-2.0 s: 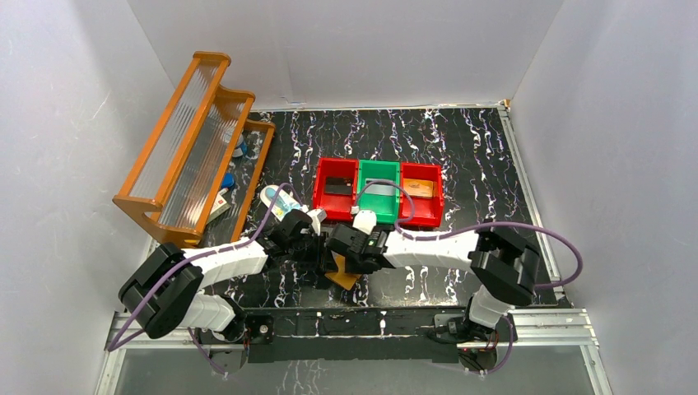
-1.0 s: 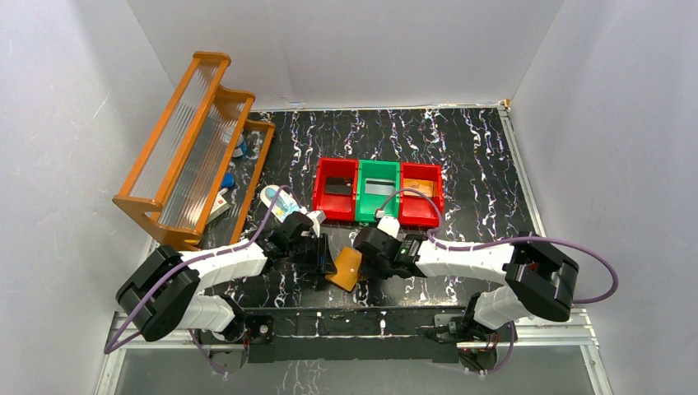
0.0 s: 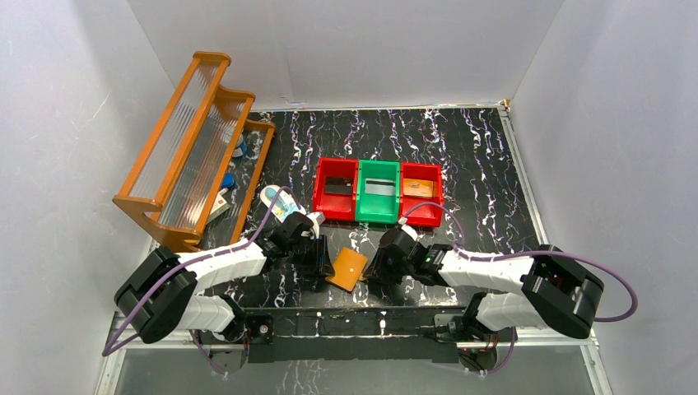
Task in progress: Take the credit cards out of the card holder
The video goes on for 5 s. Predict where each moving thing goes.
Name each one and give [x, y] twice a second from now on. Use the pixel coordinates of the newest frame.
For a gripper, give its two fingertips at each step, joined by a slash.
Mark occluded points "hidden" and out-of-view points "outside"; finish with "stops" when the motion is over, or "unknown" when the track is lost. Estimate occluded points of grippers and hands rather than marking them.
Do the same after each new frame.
orange card holder: [348, 268] [348, 268] [346, 264] [334, 253] [320, 256] [332, 263] [335, 264] [337, 265] stops
robot's left gripper: [326, 273]/[334, 273] [325, 273]/[333, 273] [312, 255]/[334, 255] [286, 233]/[317, 229] [278, 241]/[309, 236] [313, 253]/[336, 253] [316, 260]/[337, 260] [321, 262]/[336, 262] [342, 264]/[353, 264] [353, 272]/[363, 273] [351, 278]/[360, 279]
robot's right gripper: [365, 274]/[370, 277] [367, 274]/[367, 274] [363, 261]/[363, 261] [333, 239]/[334, 239] [331, 246]/[331, 246] [369, 261]/[369, 261] [371, 262]/[371, 262] [374, 267]/[375, 267] [375, 270]/[376, 271] [373, 257]/[380, 261] [359, 253]/[361, 253]

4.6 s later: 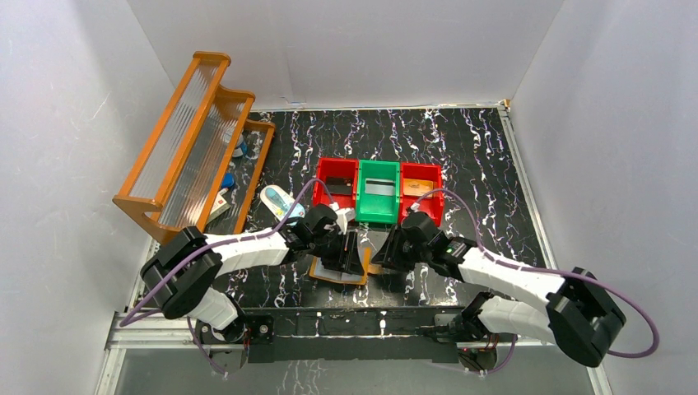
robot's left gripper: [353, 271]/[363, 273] [352, 278]/[361, 279] [342, 266]/[357, 269] [317, 246]/[342, 248] [314, 265]/[337, 268] [327, 264]/[343, 266] [354, 263]/[365, 266] [336, 259]/[351, 261] [324, 254]/[345, 256] [308, 256]/[334, 257] [315, 260]/[326, 261]
robot's right gripper: [373, 260]/[381, 263] [361, 251]/[362, 252] [360, 266]/[362, 267] [359, 267]/[360, 267] [360, 266]/[361, 267] [361, 266]/[362, 266] [359, 265]/[362, 266] [366, 257]/[372, 259] [361, 260]/[368, 264] stops

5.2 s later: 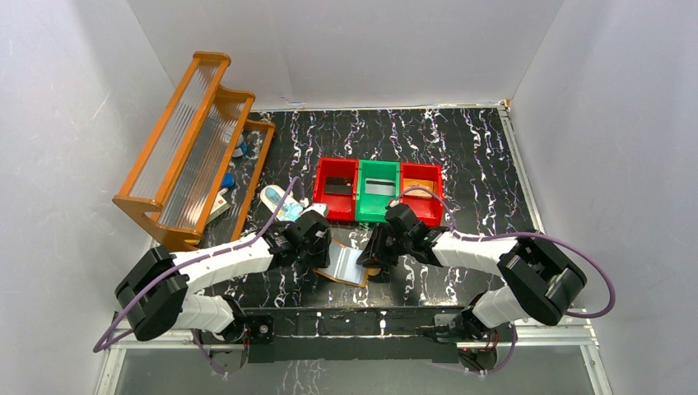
robot's left gripper: [319, 260]/[328, 261] [327, 264]/[330, 264] [329, 265]/[332, 264] [328, 266]/[331, 266] [309, 268]/[326, 266] [308, 260]/[319, 259] [322, 264]/[327, 264] [326, 264]/[337, 263] [336, 267]/[345, 267] [337, 267]/[344, 265] [336, 258]/[347, 256]
robot's right gripper: [357, 261]/[363, 263] [357, 260]/[364, 264] [350, 258]/[356, 262] [338, 255]/[343, 258] [322, 256]/[330, 261] [323, 259]/[330, 263] [328, 252]/[333, 255] [346, 254]/[352, 257] stops

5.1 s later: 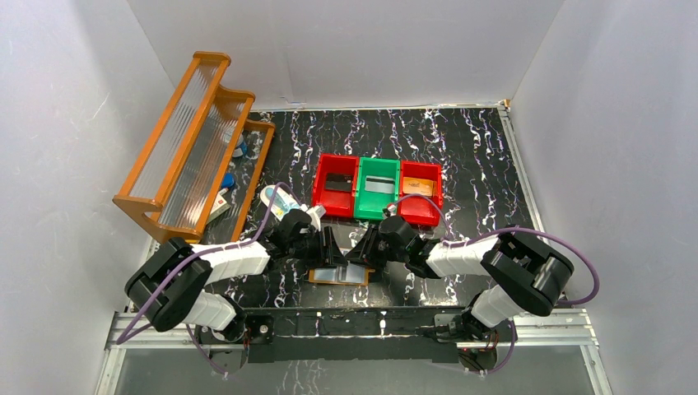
robot's right gripper: [346, 257]/[351, 260] [346, 258]/[351, 261] [346, 258]/[352, 261] [349, 259]/[354, 262] [351, 259]/[357, 262] [353, 261]/[357, 263] [357, 262]/[363, 264] [361, 263]/[367, 266] [363, 259]/[371, 262] [360, 269]/[365, 271] [357, 273]/[361, 275]

